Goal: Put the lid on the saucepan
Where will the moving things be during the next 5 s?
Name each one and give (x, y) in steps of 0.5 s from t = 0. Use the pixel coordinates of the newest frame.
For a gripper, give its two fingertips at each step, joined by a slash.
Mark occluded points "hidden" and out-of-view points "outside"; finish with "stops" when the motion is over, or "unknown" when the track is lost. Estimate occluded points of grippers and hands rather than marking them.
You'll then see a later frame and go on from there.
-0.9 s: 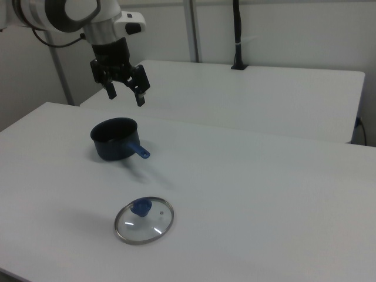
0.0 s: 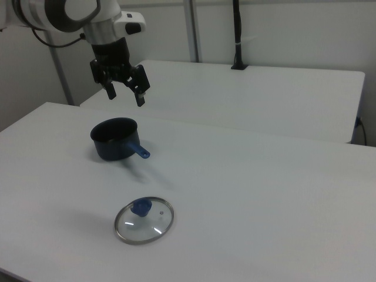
glass lid with blue knob: (144, 220) (144, 220) (144, 220) (143, 220) (141, 220) (133, 199) (114, 144) (111, 124) (112, 117) (112, 121) (112, 125)
robot gripper: (113, 98)/(140, 105) (119, 141)/(148, 146) (124, 183)/(156, 186) (126, 194)/(153, 197) (128, 203)/(150, 205) (122, 187)/(139, 190) (103, 131)/(119, 135) (103, 114)/(113, 119) (104, 109)/(110, 115) (103, 112)/(109, 118) (102, 115)/(108, 120)

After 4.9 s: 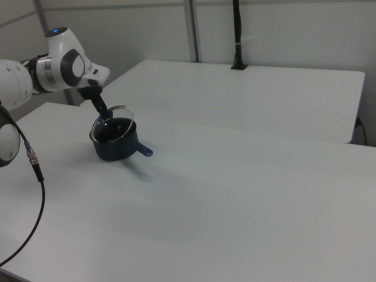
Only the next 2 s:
robot gripper: (102, 115)/(107, 120) (102, 115)/(108, 121) (101, 111)/(108, 119) (98, 106)/(107, 114) (102, 102)/(114, 110)

